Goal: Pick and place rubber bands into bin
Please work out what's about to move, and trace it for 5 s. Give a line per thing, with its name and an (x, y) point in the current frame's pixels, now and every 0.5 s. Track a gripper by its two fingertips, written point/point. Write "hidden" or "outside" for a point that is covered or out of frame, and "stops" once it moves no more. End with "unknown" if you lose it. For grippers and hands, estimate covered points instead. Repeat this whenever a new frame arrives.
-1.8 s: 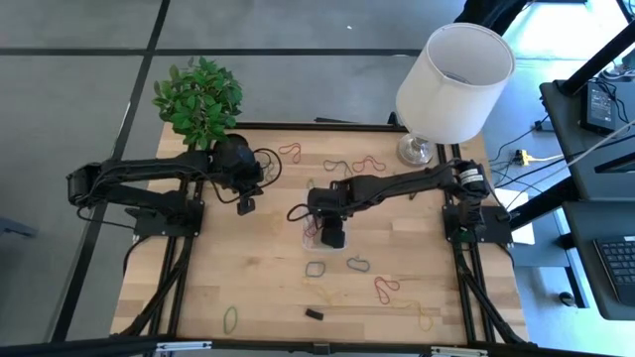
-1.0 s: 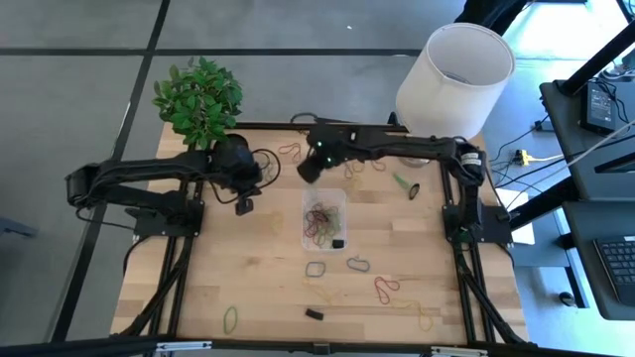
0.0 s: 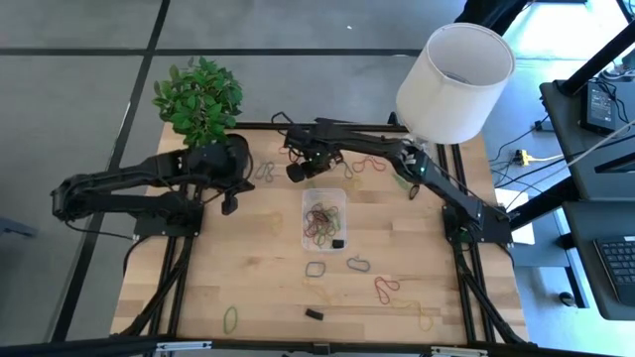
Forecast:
green rubber band: (311, 185) (311, 184) (311, 183) (308, 176) (314, 183) (317, 199) (318, 204) (318, 209) stops
robot's left gripper: (255, 188)/(255, 188) (255, 189)/(255, 189) (255, 189)/(255, 189) (255, 189)/(255, 189) (255, 189)/(255, 189) (255, 189)/(255, 189) (257, 187)/(257, 188) (267, 189)/(267, 189) (280, 176)/(282, 183) (269, 176)/(273, 183) (271, 182)/(271, 183)
robot's right gripper: (310, 176)/(315, 174) (305, 182)/(316, 178) (311, 183)/(311, 182) (308, 161)/(308, 160) (309, 178)/(309, 178) (318, 195)/(320, 192) (321, 193)/(326, 185) (359, 194)/(362, 192) (385, 223)/(386, 223) stops

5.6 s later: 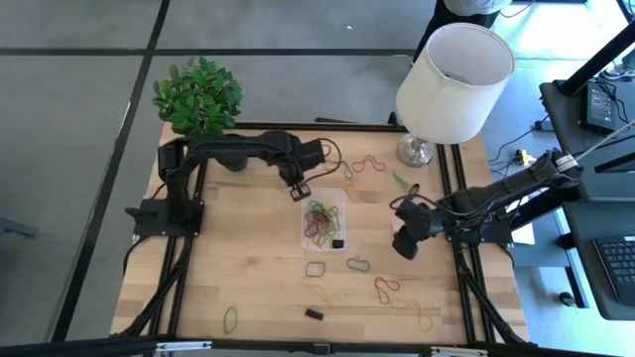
robot's left gripper: (295, 180)/(295, 180) (329, 186)/(329, 186) (343, 205)/(343, 205) (333, 202)/(333, 202) (315, 193)/(315, 193) (338, 204)/(338, 204) (331, 200)/(335, 205) (330, 204)/(332, 207) (306, 232)/(306, 232) (267, 240)/(267, 240) (260, 238)/(260, 238)
robot's right gripper: (394, 238)/(395, 237) (402, 243)/(402, 243) (397, 258)/(397, 258) (397, 263)/(397, 263) (397, 263)/(397, 263) (397, 262)/(397, 262) (396, 262)/(397, 262) (395, 262)/(395, 261) (404, 275)/(404, 275) (421, 300)/(425, 296) (417, 309)/(422, 304)

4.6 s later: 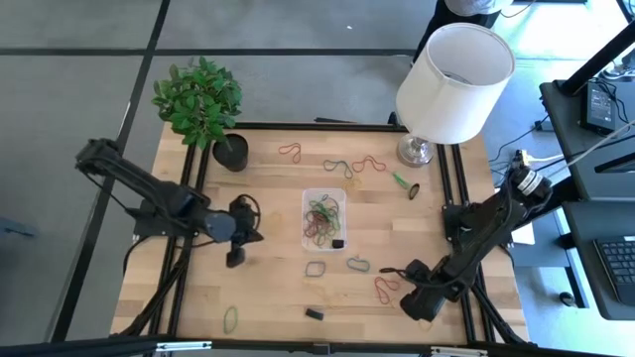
long yellow rubber band: (416, 313) hidden hidden hidden hidden hidden hidden (322, 222) stops
robot's left gripper: (263, 239)/(263, 239) (260, 238)/(260, 238) (262, 236)/(262, 236) (264, 234)/(264, 234) (264, 234)/(264, 234) (264, 234)/(264, 234) (264, 234)/(264, 234) (264, 235)/(264, 235) (264, 234)/(264, 235) (278, 252)/(278, 252) (289, 244)/(289, 244)
robot's right gripper: (421, 302)/(426, 298) (418, 308)/(422, 305) (421, 301)/(421, 301) (368, 255)/(368, 255) (323, 209)/(323, 209) (325, 223)/(325, 222) (324, 225)/(327, 220) (344, 238)/(347, 233) (375, 270)/(378, 265) (394, 279)/(395, 277) (410, 260)/(410, 259)

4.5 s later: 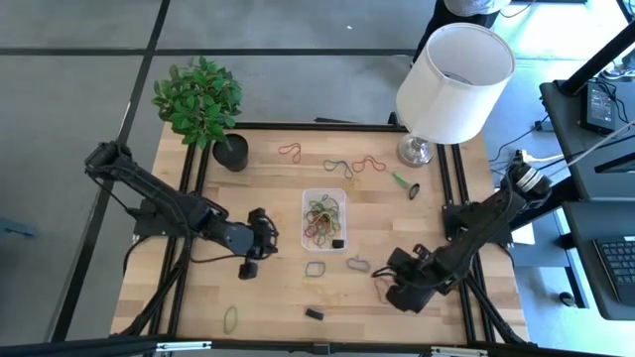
grey rubber band loop: (315, 269) hidden hidden hidden hidden hidden hidden hidden hidden hidden (325, 231)
robot's left gripper: (278, 252)/(278, 252) (289, 244)/(289, 244) (311, 267)/(311, 267) (309, 267)/(310, 268) (307, 263)/(312, 269) (302, 274)/(302, 274) (315, 238)/(315, 238) (325, 222)/(326, 222) (324, 224)/(328, 230) (321, 233)/(322, 235) (299, 244)/(299, 244)
robot's right gripper: (394, 279)/(395, 277) (410, 260)/(410, 259) (412, 254)/(412, 254) (411, 256)/(411, 255) (410, 257)/(410, 256) (409, 257)/(409, 256) (407, 254)/(407, 253) (405, 255)/(405, 254) (405, 255)/(405, 254) (405, 255)/(405, 254) (390, 251)/(390, 251)

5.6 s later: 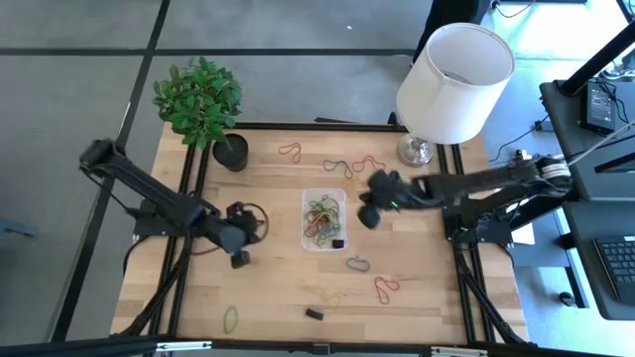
small yellow rubber band: (352, 186) (352, 186) (352, 186) (352, 181) (351, 175) hidden hidden hidden hidden (321, 211) (321, 211)
robot's left gripper: (260, 240)/(260, 240) (247, 230)/(247, 230) (241, 232)/(241, 232) (241, 231)/(241, 231) (242, 228)/(242, 228) stops
robot's right gripper: (359, 198)/(360, 197) (347, 171)/(356, 171) (349, 185)/(359, 186) (355, 180)/(355, 180) (347, 160)/(347, 160) (328, 171)/(328, 171) (327, 200)/(327, 200) (325, 202)/(327, 202) (329, 208)/(337, 205) (366, 197)/(371, 195) (394, 197)/(395, 197)

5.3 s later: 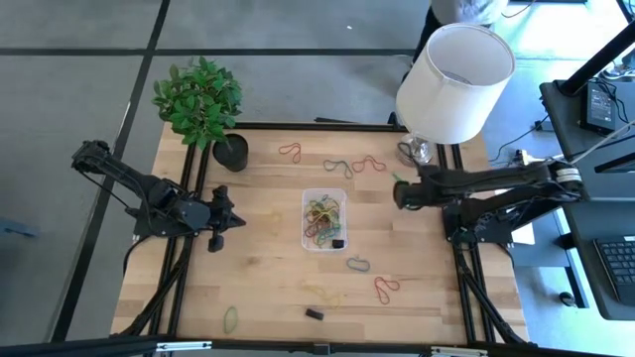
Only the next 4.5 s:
robot's left gripper: (246, 224)/(246, 224) (247, 221)/(247, 221) (247, 220)/(247, 221) (247, 221)/(247, 221) (247, 221)/(247, 221) (247, 225)/(247, 225) (252, 231)/(252, 231) (263, 219)/(264, 226) (259, 231)/(259, 238) (245, 255)/(249, 261)
robot's right gripper: (415, 193)/(420, 193) (416, 191)/(428, 193) (407, 188)/(408, 188) (354, 174)/(355, 174) (338, 201)/(339, 200) (338, 203)/(344, 199) (356, 238)/(360, 235) (370, 273)/(371, 272) (386, 276)/(386, 276) (396, 275)/(396, 275)

